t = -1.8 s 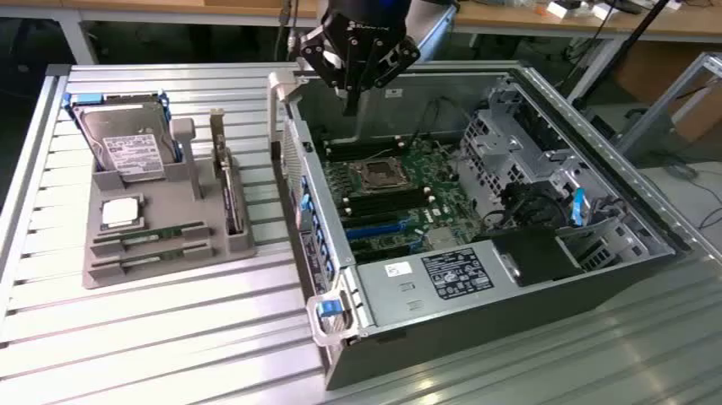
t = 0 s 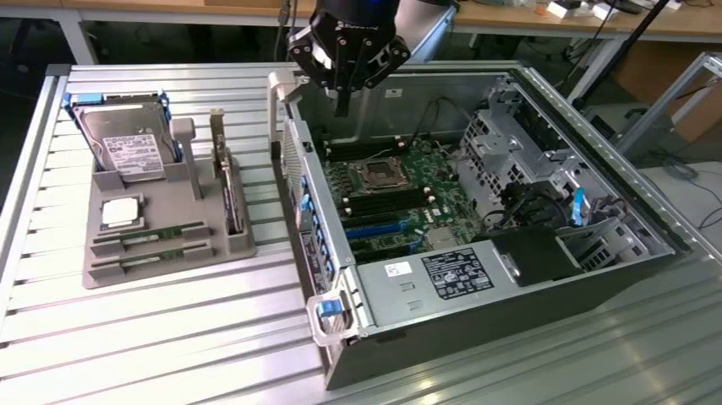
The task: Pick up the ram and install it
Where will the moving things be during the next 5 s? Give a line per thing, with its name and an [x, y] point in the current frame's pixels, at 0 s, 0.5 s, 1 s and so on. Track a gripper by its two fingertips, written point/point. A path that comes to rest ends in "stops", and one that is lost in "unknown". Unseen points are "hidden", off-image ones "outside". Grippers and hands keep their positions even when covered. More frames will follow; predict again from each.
gripper: [337, 113]/[337, 113] [337, 113]/[336, 113] [336, 113]/[336, 113] [335, 113]/[335, 113] [333, 113]/[333, 113] [331, 113]/[331, 113] [329, 113]/[329, 113] [326, 114]/[326, 114] [322, 114]/[322, 114] [315, 114]/[315, 114] [310, 114]/[310, 114]

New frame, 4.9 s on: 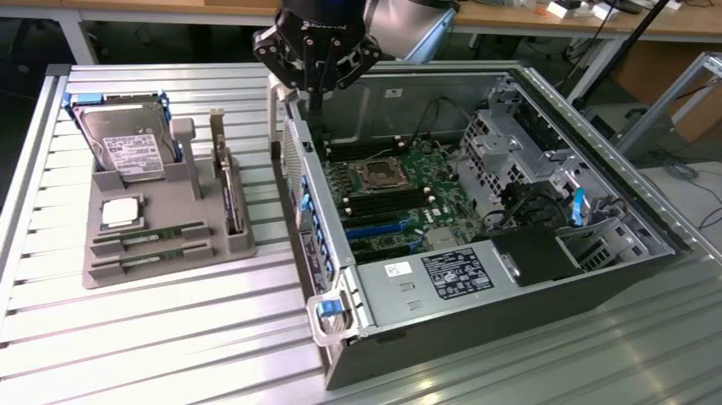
gripper: [311, 114]/[311, 114] [305, 115]/[305, 115] [299, 115]/[298, 115] [294, 115]/[294, 115] [290, 115]/[290, 115] [287, 115]/[286, 115] [279, 116]/[279, 116] [276, 116]/[276, 116] [273, 116]/[272, 116] [270, 116]/[269, 116] [266, 117]/[266, 117]

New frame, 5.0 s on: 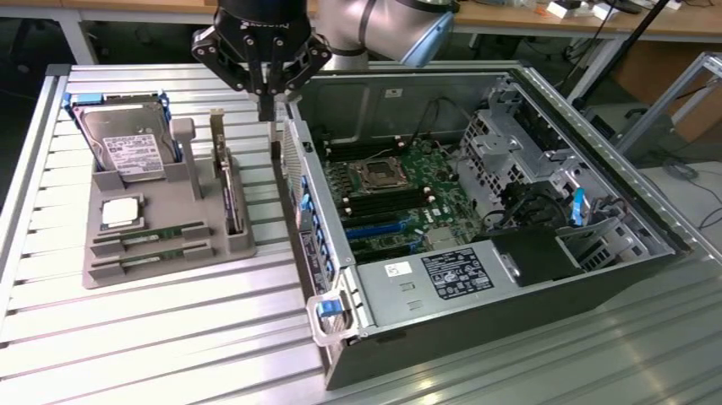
gripper: [266, 117]/[266, 117] [261, 117]/[261, 117] [254, 117]/[254, 117] [251, 117]/[251, 117] [247, 117]/[247, 117] [244, 118]/[244, 118] [241, 118]/[240, 118] [238, 118]/[238, 118] [236, 118]/[236, 118] [233, 118]/[233, 118] [230, 118]/[230, 118]

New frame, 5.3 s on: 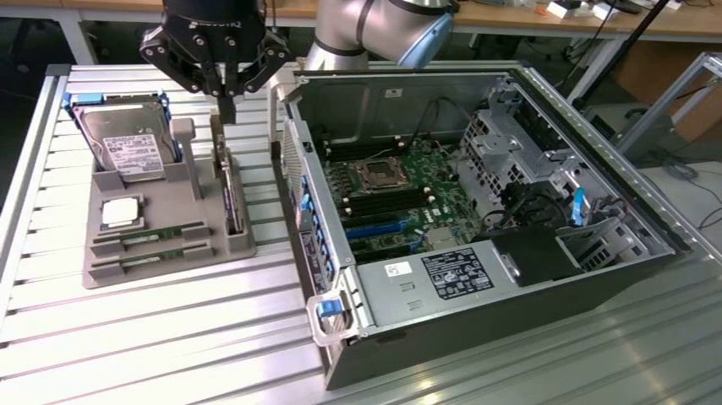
gripper: [229, 118]/[229, 118] [227, 118]/[227, 118] [225, 118]/[225, 118] [222, 119]/[222, 119] [213, 119]/[213, 119] [201, 120]/[201, 120] [187, 121]/[187, 121] [176, 121]/[176, 121] stops

